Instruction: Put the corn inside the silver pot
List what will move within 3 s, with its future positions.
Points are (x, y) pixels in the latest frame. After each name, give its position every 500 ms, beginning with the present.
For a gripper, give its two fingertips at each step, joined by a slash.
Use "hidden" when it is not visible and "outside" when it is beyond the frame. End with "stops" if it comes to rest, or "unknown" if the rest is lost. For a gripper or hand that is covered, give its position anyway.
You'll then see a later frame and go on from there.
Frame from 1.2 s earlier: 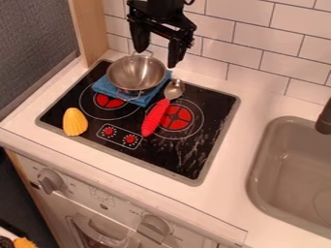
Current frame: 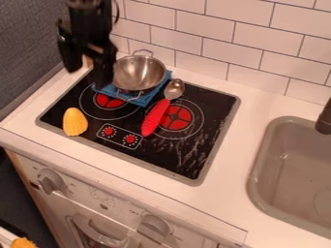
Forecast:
yellow toy corn: (75, 122) (75, 122) (75, 122) (81, 122) (98, 92) (113, 85) (129, 79)
black robot gripper: (73, 70)/(101, 89) (62, 101)/(86, 114) (57, 121)/(76, 129) (63, 124)/(80, 133) (80, 95)/(97, 104) (98, 89)/(111, 95) (116, 82)/(126, 87)

